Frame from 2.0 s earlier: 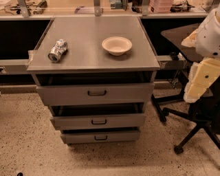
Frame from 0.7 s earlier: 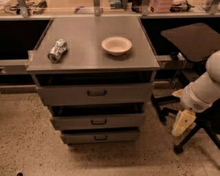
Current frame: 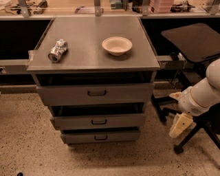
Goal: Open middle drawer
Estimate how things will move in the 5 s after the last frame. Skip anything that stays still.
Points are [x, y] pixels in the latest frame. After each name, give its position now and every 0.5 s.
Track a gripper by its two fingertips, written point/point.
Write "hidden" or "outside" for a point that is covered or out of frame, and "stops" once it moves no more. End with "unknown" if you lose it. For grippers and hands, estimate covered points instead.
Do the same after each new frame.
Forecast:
robot gripper: [170, 95]/[172, 136] [148, 102]/[154, 141] [138, 107]/[144, 143] [133, 109]/[139, 142] [128, 110]/[133, 140] [123, 110]/[128, 137] [116, 110]/[121, 135] [113, 113]/[116, 133] [111, 114]/[115, 134] [111, 116]/[116, 137] [111, 118]/[118, 139]

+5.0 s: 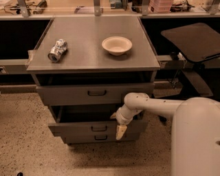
gray drawer with black handle: [98, 121] [98, 121] [98, 121] [98, 123] [98, 125] [98, 127] [98, 127] [98, 127] [98, 127] [98, 127] [98, 129]
robot gripper: [111, 118]/[118, 139] [109, 114]/[116, 141] [104, 120]/[110, 141] [104, 125]/[110, 145] [104, 130]/[110, 149] [105, 133]/[112, 154] [108, 133]/[117, 162] [112, 127]/[120, 163] [109, 129]/[116, 158] [107, 131]/[112, 154] [106, 136]/[110, 153]

